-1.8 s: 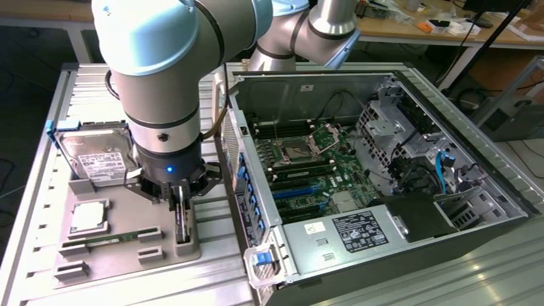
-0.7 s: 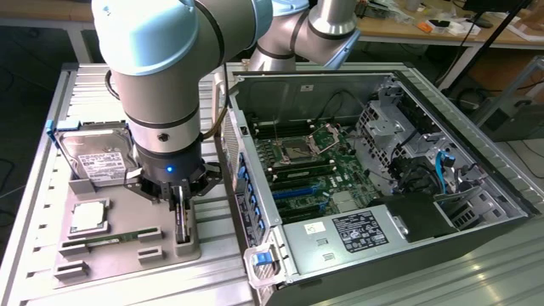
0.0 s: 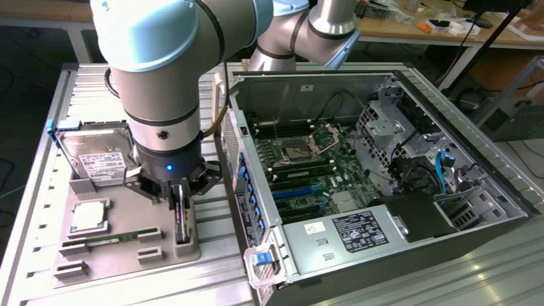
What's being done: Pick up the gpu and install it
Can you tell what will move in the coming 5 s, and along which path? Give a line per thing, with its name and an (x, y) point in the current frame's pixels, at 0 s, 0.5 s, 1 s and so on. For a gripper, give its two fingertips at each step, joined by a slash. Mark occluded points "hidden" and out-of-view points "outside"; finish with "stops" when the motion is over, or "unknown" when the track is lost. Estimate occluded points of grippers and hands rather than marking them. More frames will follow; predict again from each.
graphics card: (181, 212) (181, 211) (181, 210) (181, 208) (180, 205) (180, 203) (179, 201) stops
gripper: (186, 204)/(175, 205) (186, 203)/(175, 204) (186, 202)/(174, 203) (186, 201)/(174, 202) (185, 198)/(174, 199) (185, 194)/(173, 195) (185, 192)/(173, 193) stops

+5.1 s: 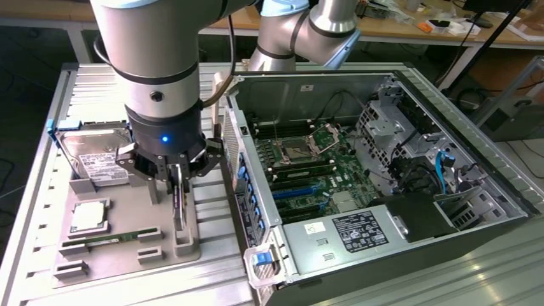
graphics card: (178, 197) (178, 195) (178, 193) (178, 190) (178, 188) (178, 186) (178, 183) (177, 181) (177, 179) (176, 176) (176, 174)
gripper: (184, 188)/(172, 189) (184, 186)/(172, 187) (184, 184)/(172, 185) (183, 181)/(171, 183) (183, 179)/(171, 180) (183, 176)/(171, 177) (183, 174)/(170, 175) (183, 172)/(170, 173) (182, 170)/(170, 171) (182, 168)/(169, 169) (182, 165)/(169, 166)

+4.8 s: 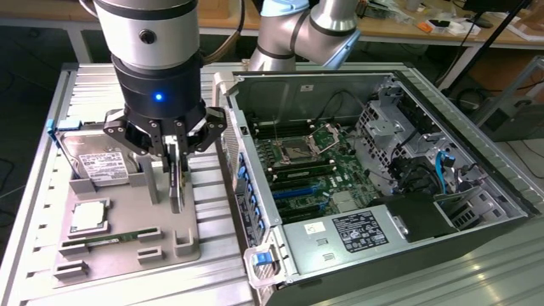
graphics card: (176, 175) (176, 173) (176, 170) (175, 168) (175, 167) (175, 165) (174, 164) (174, 162) stops
gripper: (182, 166)/(169, 167) (182, 164)/(169, 165) (182, 162)/(168, 163) (181, 161)/(168, 161) (181, 159)/(168, 160) (181, 158)/(168, 159) (181, 156)/(168, 157) (181, 155)/(167, 156) stops

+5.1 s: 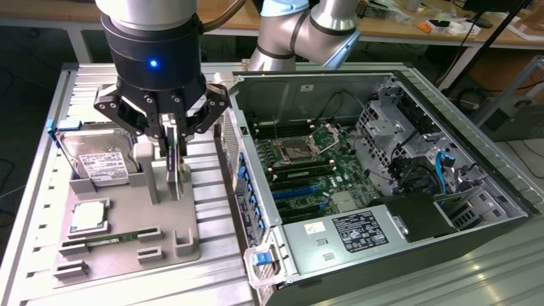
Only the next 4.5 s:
graphics card: (174, 158) (174, 156) (174, 154) (173, 153) (173, 153) (173, 152) (173, 151) stops

